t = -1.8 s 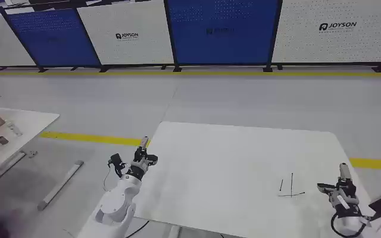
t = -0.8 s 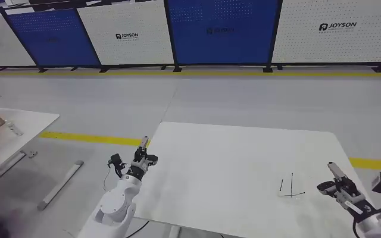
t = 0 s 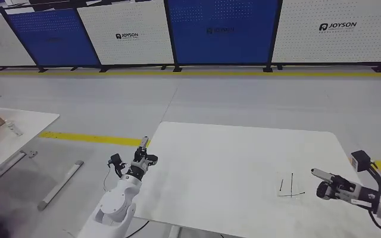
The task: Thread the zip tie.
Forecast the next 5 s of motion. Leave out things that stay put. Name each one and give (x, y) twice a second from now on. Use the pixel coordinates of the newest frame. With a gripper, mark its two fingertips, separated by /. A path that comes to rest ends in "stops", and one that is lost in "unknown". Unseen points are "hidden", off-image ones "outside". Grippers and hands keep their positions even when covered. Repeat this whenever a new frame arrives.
robot's right gripper: (313, 170)/(317, 189) (313, 168)/(317, 187) (290, 171)/(305, 186) (288, 171)/(302, 186) (292, 174)/(313, 195) (291, 174)/(313, 195) (293, 179)/(321, 198) (288, 181)/(315, 199) (292, 182)/(318, 200) (297, 190)/(313, 201) (299, 190)/(309, 197)

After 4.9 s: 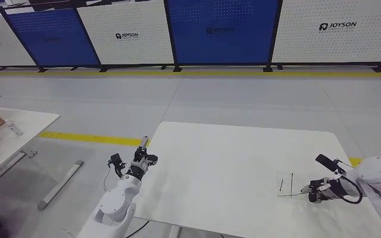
black zip tie: (292, 195) (292, 194) (292, 194) (295, 188) (291, 184) (281, 171) (272, 167) (259, 162) (251, 159) (247, 156) (243, 154)
robot's left gripper: (153, 156)/(146, 136) (153, 156)/(146, 136) (153, 156)/(146, 136) (153, 156)/(146, 136) (153, 156)/(146, 136) (153, 156)/(146, 136) (153, 156)/(146, 136) (153, 156)/(146, 136) (153, 156)/(146, 136) (153, 156)/(146, 136) (169, 170)/(163, 143)
robot's right gripper: (300, 191)/(310, 197) (300, 190)/(306, 194) (303, 191)/(304, 191) (306, 186)/(306, 186) (305, 180)/(305, 181) (293, 169)/(294, 169) (292, 162)/(292, 162) (270, 159)/(270, 159) (261, 155)/(261, 155) (253, 151)/(253, 151) (248, 147)/(248, 147)

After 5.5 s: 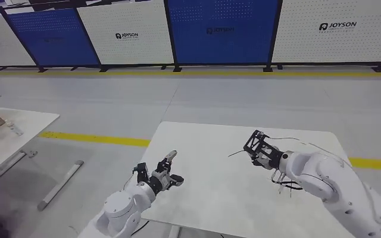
black zip tie: (240, 152) (231, 154) (227, 156) (225, 157) (223, 158) (223, 158) (222, 158) (217, 159) (214, 162) (216, 165) (216, 167)
robot's left gripper: (180, 178)/(175, 149) (201, 181)/(191, 147) (209, 184)/(200, 149) (221, 180)/(210, 145) (221, 180)/(210, 145) (224, 172)/(214, 145) (221, 158)/(221, 158) (218, 158)/(218, 157) (215, 160)/(215, 160) (212, 158)/(212, 158) (216, 163)/(216, 163)
robot's right gripper: (245, 150)/(245, 149) (231, 155)/(231, 154) (228, 156)/(228, 156) (228, 156)/(228, 156) (224, 157)/(224, 157) (224, 157)/(224, 157) (224, 157)/(224, 157) (227, 166)/(236, 144) (240, 179)/(260, 151) (238, 176)/(256, 157) (241, 170)/(247, 169)

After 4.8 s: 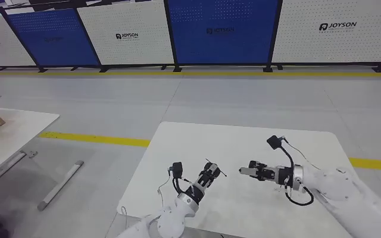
black zip tie: (216, 167) (215, 167) (218, 164) (219, 165) (220, 167) (222, 168) (223, 170) (224, 173) (225, 176) stops
robot's left gripper: (216, 163)/(216, 163) (215, 163)/(215, 163) (218, 160)/(218, 160) (218, 161)/(218, 161) (220, 163)/(220, 162) (222, 165)/(222, 164) (223, 165)/(223, 165) (221, 172)/(223, 159) (220, 177)/(221, 155) (223, 181)/(225, 161) (223, 178)/(226, 165)
robot's right gripper: (240, 170)/(248, 168) (239, 175)/(245, 174) (233, 174)/(237, 178) (232, 175)/(235, 179) (232, 173)/(234, 178) (230, 174)/(231, 176) (231, 176)/(231, 176) (231, 177)/(231, 177) (233, 187)/(233, 187) stops

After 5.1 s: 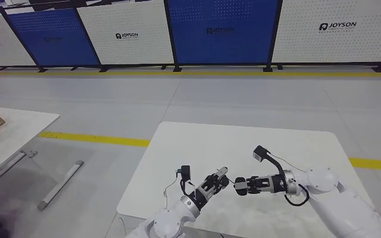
black zip tie: (226, 177) (226, 177) (226, 177) (221, 173) (214, 168) (215, 166) (221, 161) (218, 169) (215, 173) (220, 162) (220, 165)
robot's left gripper: (224, 176)/(226, 166) (227, 175)/(227, 174) (227, 176)/(228, 174) (228, 176)/(228, 176) (216, 166)/(216, 166) (217, 164)/(217, 163) (224, 158)/(224, 158) (219, 170)/(219, 170) (216, 174)/(216, 173) (223, 158)/(223, 158) (221, 163)/(222, 162)
robot's right gripper: (233, 187)/(233, 187) (233, 187)/(233, 187) (233, 187)/(233, 187) (232, 186)/(232, 186) (255, 172)/(256, 179) stops

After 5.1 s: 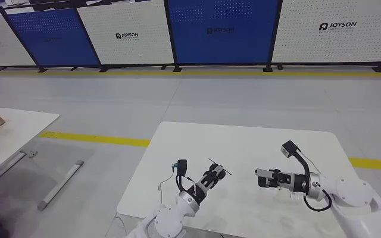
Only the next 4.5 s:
robot's right gripper: (256, 172)/(257, 178) (259, 172)/(266, 178) (271, 170)/(291, 178) (275, 172)/(306, 181) (272, 175)/(303, 182) (271, 177)/(303, 182) (279, 181)/(299, 184) (286, 182)/(297, 185) (284, 181)/(296, 184) (288, 182)/(289, 183)

